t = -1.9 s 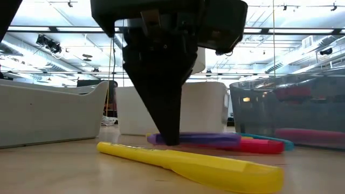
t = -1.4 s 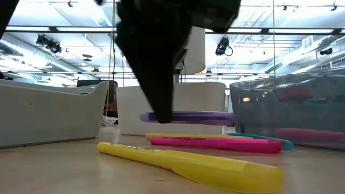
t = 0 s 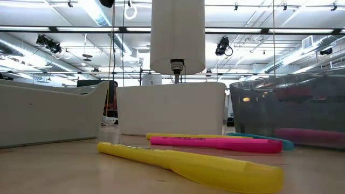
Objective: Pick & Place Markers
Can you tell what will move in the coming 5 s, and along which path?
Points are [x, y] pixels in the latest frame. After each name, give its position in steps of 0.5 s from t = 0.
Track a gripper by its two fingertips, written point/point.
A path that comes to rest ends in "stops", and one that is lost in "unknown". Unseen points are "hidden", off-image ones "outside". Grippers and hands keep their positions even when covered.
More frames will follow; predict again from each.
purple highlighter: hidden hidden hidden hidden hidden hidden hidden hidden [202, 1] [237, 28] [281, 29]
robot's right gripper: outside outside outside outside outside outside outside outside outside [228, 39]/[229, 41] [278, 33]/[279, 35]

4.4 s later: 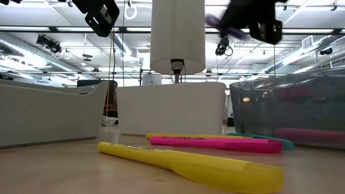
purple highlighter: [227, 27] [275, 29] [306, 30] [313, 73] [314, 92] [309, 119] [307, 138] stops
robot's left gripper: outside outside outside outside outside outside outside outside [136, 7]/outside [117, 3]/outside [105, 57]/[90, 49]
robot's right gripper: [216, 28]/[217, 31] [267, 33]/[268, 34] [298, 36]/[298, 37] [298, 73]/[299, 74] [309, 95]/[309, 97] [297, 93]/[299, 95] [292, 91]/[296, 97] [293, 91]/[295, 97] [261, 73]/[265, 78] [262, 23]/[264, 34] outside/[262, 0]

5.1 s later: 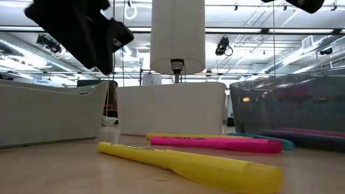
yellow highlighter: [191, 165] [191, 165] [191, 165] [190, 162] [188, 158] [161, 134] [164, 42] hidden hidden hidden hidden
robot's left gripper: [107, 66]/[93, 59] [128, 79]/[113, 74] [127, 106]/[105, 104] [129, 144]/[111, 149] [120, 148]/[116, 149] [101, 134]/[99, 134] [109, 56]/[108, 56] outside outside outside outside
robot's right gripper: outside/[261, 0] outside outside outside outside outside outside outside outside outside outside

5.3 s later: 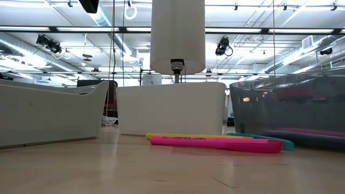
yellow highlighter: hidden hidden hidden hidden [200, 9] [203, 18] [189, 52] [185, 77] [182, 92] hidden hidden
robot's left gripper: outside outside outside outside [110, 19]/[104, 7] [104, 14]/[97, 1] [107, 8]/outside [105, 8]/outside [105, 8]/outside outside [135, 9]/outside
robot's right gripper: outside outside outside outside outside [198, 19]/[198, 20] [189, 58]/[189, 58] [182, 96]/[183, 96] [180, 97]/[184, 96] [185, 66]/[188, 64] outside

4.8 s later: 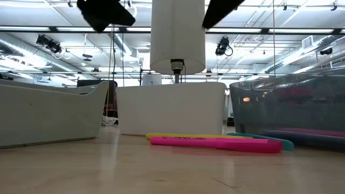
pink highlighter: [216, 143] [216, 143] [216, 143] [216, 143] [216, 143] [214, 143] [209, 143] [204, 142] [225, 72] hidden hidden
robot's left gripper: [133, 15]/outside [140, 15]/outside [161, 43]/[154, 33] [168, 74]/[162, 68] [173, 108]/[169, 106] [172, 142]/[168, 146] [170, 143]/[167, 147] [165, 137]/[165, 137] [195, 27]/[195, 26] outside outside
robot's right gripper: [203, 30]/[205, 29] outside outside outside outside outside outside outside outside outside outside

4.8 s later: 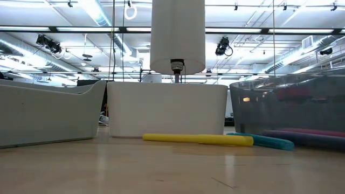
pink highlighter: hidden hidden [108, 0] [107, 0] [108, 0] [109, 0] [150, 15] [173, 23] [173, 36] [165, 68] [167, 76]
robot's left gripper: outside outside outside outside outside outside [98, 17]/outside [96, 17]/outside [97, 13]/outside [95, 14]/outside [92, 12]/outside
robot's right gripper: outside outside outside outside outside outside [143, 8]/[144, 10] [165, 23]/[166, 24] [171, 46]/[172, 46] [170, 88]/[170, 87] [170, 91]/[171, 88]

